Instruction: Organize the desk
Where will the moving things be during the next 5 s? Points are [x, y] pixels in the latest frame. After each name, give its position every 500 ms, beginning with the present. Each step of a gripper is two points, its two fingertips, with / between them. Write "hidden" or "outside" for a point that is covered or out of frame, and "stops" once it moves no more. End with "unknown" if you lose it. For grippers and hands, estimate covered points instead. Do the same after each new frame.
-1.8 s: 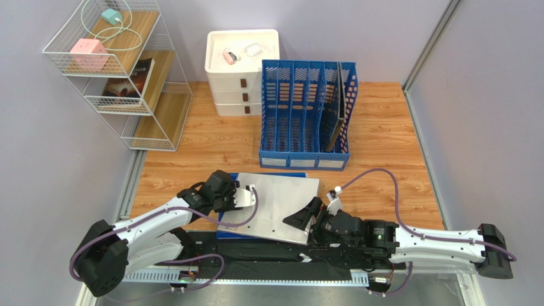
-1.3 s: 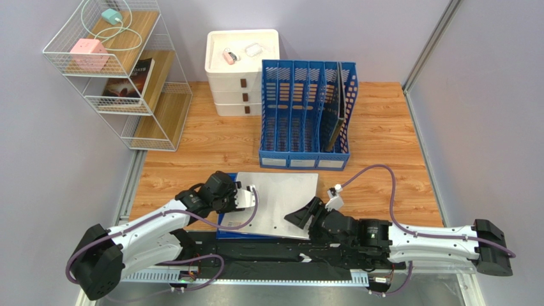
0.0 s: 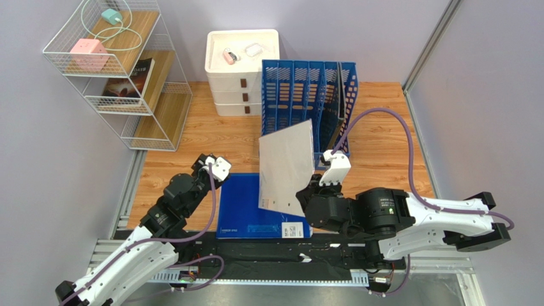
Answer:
white glossy folder: [286, 168] [312, 131] [329, 117] [337, 118] [329, 112] [324, 106] [325, 101] [320, 98] [326, 100] [327, 102] [319, 108]
robot's right gripper: [300, 194]/[301, 194] [310, 158]/[311, 158] [342, 142]/[343, 142] [345, 145]/[346, 145] [337, 142]/[338, 142] [339, 122]/[340, 122] [333, 119]/[334, 119] [324, 112]/[325, 112] [335, 106]/[336, 106] [336, 110]/[337, 110] [321, 112]/[322, 112]

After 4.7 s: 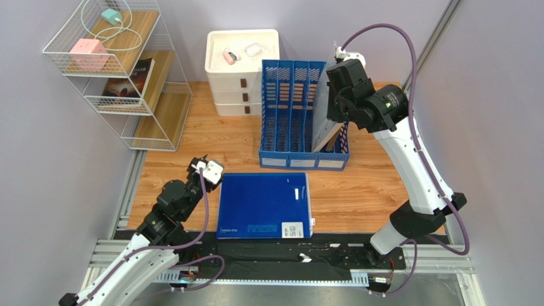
white glossy folder: [326, 103] [317, 110] stops
robot's left gripper: [208, 155]/[221, 163] [208, 155]/[221, 163] [208, 155]/[221, 164] [214, 159]/[225, 168] [217, 170]/[224, 180] [216, 186]/[219, 197] [219, 186]/[221, 196] [222, 187]/[224, 197] [227, 188]/[228, 198] stops
robot's right gripper: [335, 110]/[336, 110] [319, 113]/[320, 113] [309, 114]/[339, 114] [315, 164]/[344, 163] [304, 213]/[325, 218] [294, 222]/[312, 228] [293, 225]/[310, 233] [291, 227]/[308, 234] [284, 222]/[300, 229] [289, 220]/[304, 229] [294, 228]/[308, 237]

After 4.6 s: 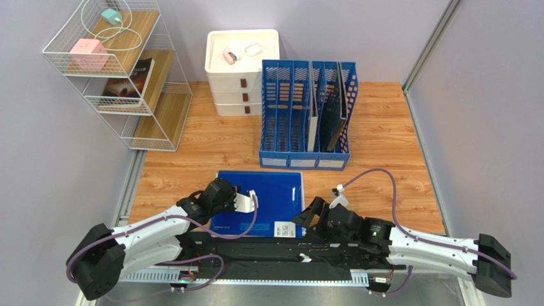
robot's left gripper: [228, 189]/[229, 199] [229, 189]/[230, 198] [229, 190]/[230, 199] [230, 191]/[231, 200] [230, 193]/[230, 201] [210, 187]/[212, 195] [210, 196]/[211, 203] stops
robot's right gripper: [292, 221]/[306, 230] [294, 229]/[309, 238] [290, 226]/[303, 236] [288, 230]/[301, 238] [288, 232]/[303, 240] [293, 228]/[307, 236] [290, 228]/[305, 236] [288, 226]/[302, 234] [286, 225]/[300, 233] [292, 229]/[306, 237] [293, 230]/[308, 238]

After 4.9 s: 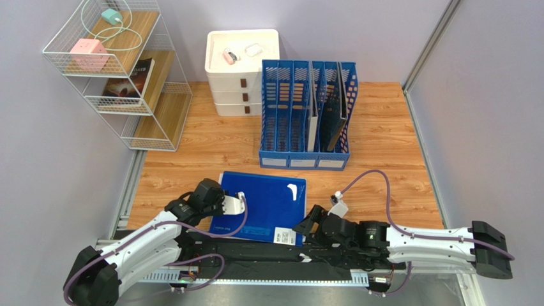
blue plastic folder: [259, 208] [259, 208] [260, 208] [260, 208] [261, 208] [262, 208] [264, 208] [265, 209] [264, 201] [263, 190] [263, 171]
robot's left gripper: [214, 196]/[215, 204] [214, 196]/[215, 204] [214, 196]/[215, 204] [215, 196]/[216, 204] [215, 196]/[216, 204] [216, 197]/[217, 205] [219, 196]/[220, 204] [228, 196]/[228, 203] [235, 197]/[235, 202] [234, 179]/[237, 184] [209, 156]/[214, 160]
robot's right gripper: [293, 230]/[308, 238] [293, 230]/[308, 238] [291, 232]/[306, 239] [289, 231]/[304, 239] [290, 231]/[305, 239] [289, 231]/[303, 239] [286, 230]/[300, 238] [288, 229]/[296, 236] [288, 227]/[291, 229] [277, 220]/[277, 220] [285, 194]/[285, 194]

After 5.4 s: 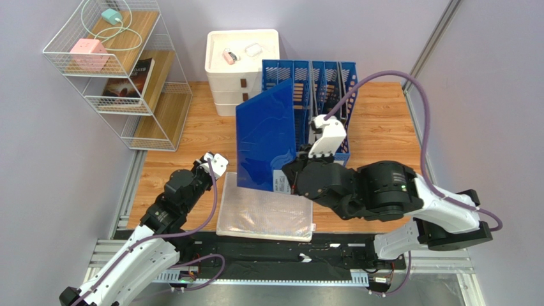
blue plastic folder: [267, 140] [313, 109] [318, 105] [328, 119] [328, 129] [324, 137] [312, 120] [310, 101] [310, 99] [306, 106] [304, 109]
robot's right gripper: [287, 166]/[287, 166] [330, 133]/[330, 133] [334, 129]/[334, 129] [341, 145]/[341, 145] [352, 149]/[352, 149] [343, 160]/[343, 160] [320, 136]/[320, 136] [323, 104]/[323, 104] [314, 95]/[314, 95] [297, 101]/[327, 101] [315, 121]/[342, 122]

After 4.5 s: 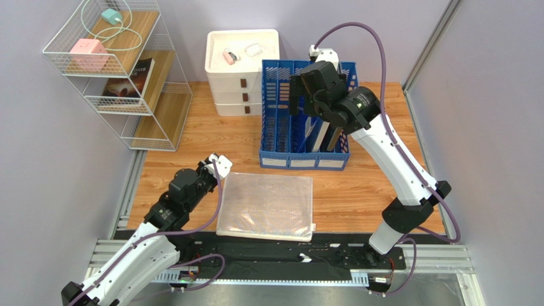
robot's left gripper: [215, 161]/[220, 165] [216, 163]/[221, 167] [217, 164]/[221, 168] [216, 163]/[221, 167] [216, 164]/[221, 168] [217, 164]/[221, 168] [216, 164]/[221, 168] [217, 164]/[222, 169] [219, 175]/[223, 180] [227, 185]/[229, 190] [231, 185]/[232, 190]
robot's right gripper: [297, 102]/[328, 102] [314, 127]/[339, 127] [292, 146]/[313, 141] [289, 136]/[308, 133] [303, 130]/[304, 130] [302, 126]/[303, 126] [306, 122]/[307, 122] [296, 138]/[323, 140] [310, 203]/[335, 207] [303, 226]/[323, 233] [292, 228]/[309, 236]

